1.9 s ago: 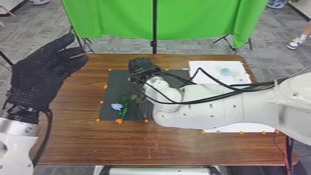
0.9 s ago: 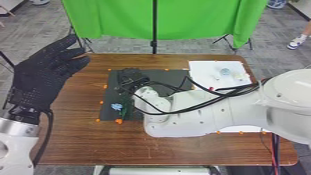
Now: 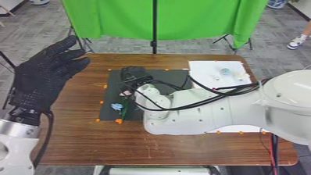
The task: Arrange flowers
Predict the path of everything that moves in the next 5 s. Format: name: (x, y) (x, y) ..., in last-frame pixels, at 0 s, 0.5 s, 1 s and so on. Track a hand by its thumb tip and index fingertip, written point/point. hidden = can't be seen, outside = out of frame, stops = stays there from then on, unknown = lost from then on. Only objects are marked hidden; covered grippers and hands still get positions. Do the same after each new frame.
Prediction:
pale blue rose: hidden hidden hidden hidden (249, 97) (249, 97) (248, 92) (227, 83) (174, 74) (158, 80) (141, 86)
left hand: (48, 52)/(74, 38) (43, 64)/(69, 50) (39, 74)/(65, 59) (43, 76)/(69, 62) (46, 76)/(72, 63) (46, 76)/(72, 62) (44, 76)/(70, 62) (43, 73)/(70, 59) (45, 69)/(72, 54) (47, 64)/(74, 49) (48, 58)/(75, 44)
right hand: (129, 91)/(122, 85) (141, 75)/(141, 67) (165, 61)/(170, 52) (225, 77)/(235, 71) (243, 91)/(253, 85) (248, 96)/(254, 90) (247, 96)/(250, 89) (227, 85)/(231, 78) (176, 76)/(178, 70) (160, 82)/(161, 76) (144, 88)/(143, 82)

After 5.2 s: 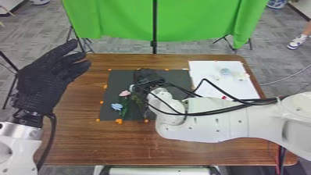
small white flower: (217, 77) (217, 77) (217, 77) (217, 77) hidden (217, 77) (217, 77) (217, 77) (215, 77) (207, 78) (171, 74)
left hand: (49, 56)/(76, 42) (51, 55)/(78, 42) (51, 56)/(79, 43) (47, 62)/(74, 48) (42, 68)/(69, 55) (44, 70)/(71, 57) (47, 69)/(74, 57) (49, 68)/(76, 56) (50, 68)/(76, 55) (48, 68)/(75, 55) (46, 67)/(73, 54)
right hand: (137, 90)/(136, 85) (139, 91)/(137, 86) (139, 91)/(136, 85) (139, 82)/(140, 75) (174, 69)/(182, 60) (212, 74)/(221, 66) (222, 80)/(227, 72) (218, 83)/(221, 75) (214, 83)/(214, 75) (207, 80)/(209, 73) (173, 77)/(174, 70)

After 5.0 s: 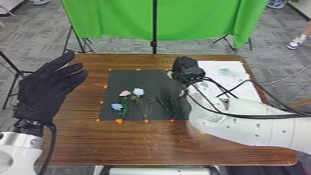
small white flower: (171, 74) (150, 89) (148, 90) (148, 96) (147, 99) (146, 102) stops
large white carnation: (240, 76) (240, 76) (240, 76) (240, 76) (240, 76) (240, 76) (240, 76) hidden hidden (240, 76) (233, 74)
left hand: (46, 67)/(73, 54) (46, 64)/(73, 51) (47, 63)/(74, 50) (47, 62)/(74, 48) (47, 62)/(74, 48) (46, 65)/(73, 53) (31, 80)/(57, 67) (25, 88)/(52, 76) (28, 88)/(56, 76) (31, 87)/(58, 76) (33, 86)/(60, 75)
right hand: (173, 77)/(174, 70) (152, 91)/(152, 85) (150, 93)/(149, 86) (148, 98)/(146, 91) (148, 99)/(146, 93) (147, 97)/(145, 90) (167, 80)/(172, 71) (203, 72)/(213, 63) (225, 76)/(233, 67) (236, 82)/(239, 72) (235, 81)/(235, 71)

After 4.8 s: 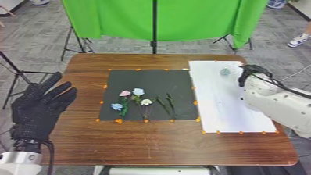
large white carnation: (240, 76) (224, 71) (188, 65) (146, 84) (154, 88) (155, 91) stops
left hand: (33, 86)/(60, 74) (32, 86)/(59, 75) (32, 86)/(59, 74) (32, 81)/(59, 70) (33, 80)/(61, 70) (35, 80)/(62, 70) (36, 81)/(63, 70) stops
right hand: (241, 85)/(241, 74) (225, 75)/(226, 67) (188, 66)/(189, 60) (147, 86)/(147, 79) (154, 90)/(153, 84) (156, 93)/(154, 87) (157, 93)/(155, 87) (157, 93)/(154, 86) (177, 75)/(179, 64) (209, 65)/(215, 51) (221, 83)/(224, 70)

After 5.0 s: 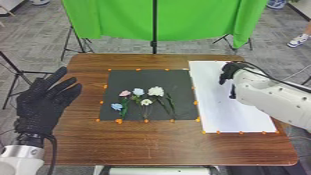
grey-blue carnation: (225, 72) (226, 73) (224, 74) (203, 79) (183, 87) (175, 93) (172, 93) (172, 93) (171, 96) stops
left hand: (39, 80)/(65, 69) (37, 82)/(64, 70) (37, 83)/(64, 72) (39, 82)/(66, 71) (42, 81)/(68, 71) (43, 81)/(70, 71) (44, 81)/(71, 72) (46, 82)/(71, 72) (46, 84)/(70, 73) (37, 89)/(62, 77) (30, 85)/(52, 70)
right hand: (221, 83)/(224, 70) (227, 79)/(226, 70) (225, 78)/(224, 70) (204, 82)/(203, 75) (184, 89)/(183, 82) (176, 95)/(175, 88) (173, 96)/(172, 89) (172, 97)/(170, 90) (167, 95)/(169, 84) (168, 72)/(174, 62) (215, 59)/(191, 61)

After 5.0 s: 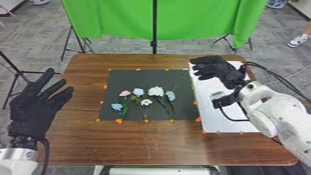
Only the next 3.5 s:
left hand: (30, 85)/(52, 70) (30, 87)/(52, 73) (31, 87)/(52, 74) (33, 89)/(54, 76) (34, 90)/(55, 76) (35, 90)/(55, 76) stops
right hand: (215, 59)/(191, 61) (236, 60)/(219, 58) (236, 62)/(219, 60) (234, 62)/(217, 60) (232, 62)/(214, 60) (228, 64)/(210, 63) (224, 65)/(207, 65) (224, 66)/(207, 66)

